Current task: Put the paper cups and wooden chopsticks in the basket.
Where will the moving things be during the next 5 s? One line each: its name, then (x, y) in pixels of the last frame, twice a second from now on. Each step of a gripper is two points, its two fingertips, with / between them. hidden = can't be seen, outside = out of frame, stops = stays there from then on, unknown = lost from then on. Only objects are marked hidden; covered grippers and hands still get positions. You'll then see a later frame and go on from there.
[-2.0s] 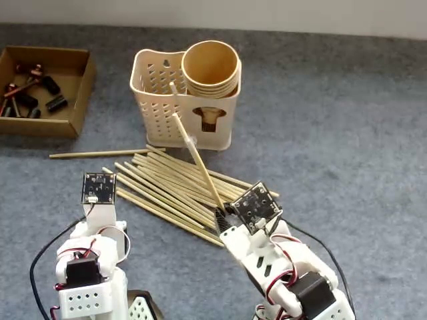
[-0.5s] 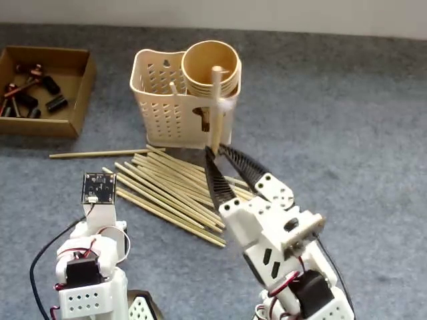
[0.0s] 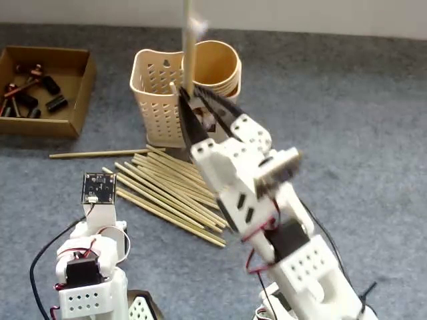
wooden chopstick: (189, 67) (151, 33) (139, 43) (145, 63) (148, 90) (149, 94) (153, 88) (163, 82) stops
wooden chopstick: (187, 59) (149, 24) (135, 32) (123, 42) (114, 79) (79, 127) (44, 158) stops
left gripper: (101, 223)/(108, 223) (101, 223)/(108, 223) (101, 223)/(108, 223) (101, 223)/(108, 223) (101, 223)/(108, 223) (101, 223)/(108, 223) (101, 223)/(108, 223) (101, 223)/(108, 223) (97, 220)/(104, 220) (75, 202)/(86, 205) (53, 185)/(67, 190)
right gripper: (181, 88)/(194, 85) (144, 36)/(155, 31) (129, 33)/(139, 29) (129, 34)/(139, 28) (130, 36)/(141, 28) (128, 56)/(140, 47) (135, 90)/(148, 79) (183, 138)/(191, 131) (218, 163)/(223, 161) (224, 162)/(229, 161) (230, 160)/(235, 160)

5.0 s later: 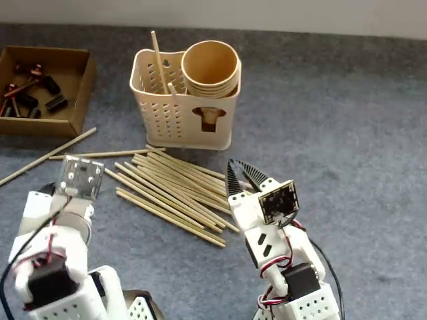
beige perforated basket: (186, 101) (186, 101) (186, 101) (186, 101) (187, 97) stops
wooden chopstick: (164, 83) (164, 83) (164, 83) (163, 82) (160, 78) (159, 75) stops
wooden chopstick: (107, 153) (107, 153) (107, 153) (107, 153) (107, 149) (100, 157) (90, 172) (86, 174) (84, 172) (75, 175) (59, 179)
wooden chopstick: (177, 109) (177, 109) (177, 109) (177, 108) (176, 102) (171, 96) (164, 91) stops
left gripper: (53, 185)/(67, 190) (43, 161)/(59, 174) (50, 151)/(66, 169) (58, 148)/(72, 165) (61, 151)/(73, 164) (61, 157)/(71, 173) (58, 165)/(67, 188) (68, 160)/(87, 185) (78, 162)/(89, 178) (76, 168)/(81, 176) (64, 171)/(68, 176)

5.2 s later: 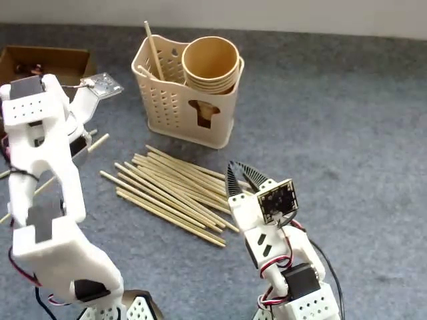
wooden chopstick: (53, 180) (47, 157) (67, 95) (101, 47) (124, 55) (148, 62) (157, 68) stops
left gripper: (59, 170)/(63, 175) (48, 144)/(53, 147) (56, 80)/(63, 77) (83, 27)/(88, 23) (104, 26)/(113, 20) (125, 24)/(137, 17) (117, 23)/(131, 16) (66, 82)/(79, 85) (53, 125)/(67, 136) (64, 141)/(78, 155) (65, 140)/(77, 155)

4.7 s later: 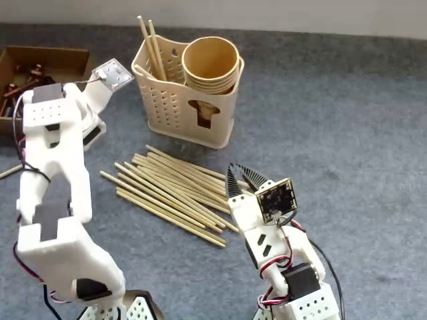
wooden chopstick: (45, 155) (45, 155) (45, 157) (45, 158) (44, 169) (38, 167) (27, 155) hidden (81, 76) (91, 67) (109, 53)
left gripper: (68, 143)/(81, 157) (63, 139)/(75, 153) (67, 138)/(75, 148) (71, 138)/(76, 144) (67, 147)/(72, 152) (56, 139)/(61, 143) (41, 118)/(46, 121) (33, 86)/(39, 87) (52, 37)/(59, 36) (75, 12)/(81, 10) (89, 8)/(96, 5)

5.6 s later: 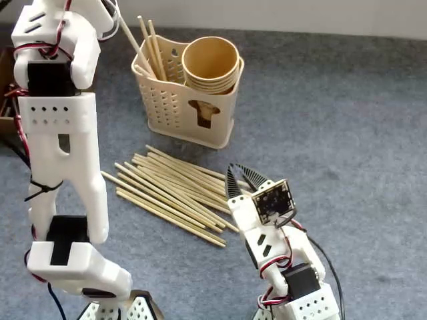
wooden chopstick: (129, 35) (139, 56) (149, 77) (151, 81) stops
left gripper: (107, 3)/(113, 0) (98, 14)/(108, 9) (90, 26)/(102, 18) (83, 62)/(94, 56) (77, 104)/(85, 101) (89, 139)/(94, 136) (94, 159)/(99, 156) (103, 174)/(108, 172) (108, 195)/(114, 195) (110, 205)/(116, 205) (111, 219)/(117, 219)
right gripper: (230, 164)/(235, 163) (230, 164)/(235, 164) (230, 165)/(235, 164) (230, 165)/(235, 164) (230, 165)/(235, 164) (230, 165)/(235, 164) (230, 165)/(235, 164) (230, 165)/(235, 164) (230, 165)/(235, 164) (230, 169)/(236, 168) (234, 184)/(240, 182)

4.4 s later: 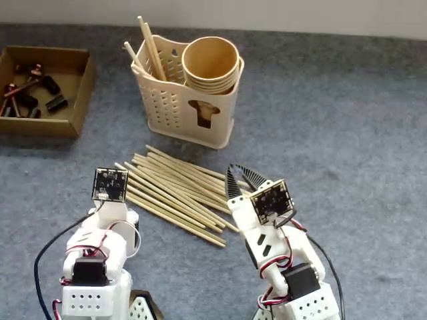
left gripper: (110, 200)/(116, 200) (111, 219)/(117, 219) stops
right gripper: (230, 165)/(235, 164) (233, 182)/(239, 180) (238, 189)/(244, 188) (240, 190)/(249, 188) (240, 192)/(250, 189) (238, 194)/(249, 190) (236, 195)/(247, 190) (230, 196)/(242, 189) (222, 196)/(235, 187) (215, 193)/(228, 183) (212, 190)/(222, 181)

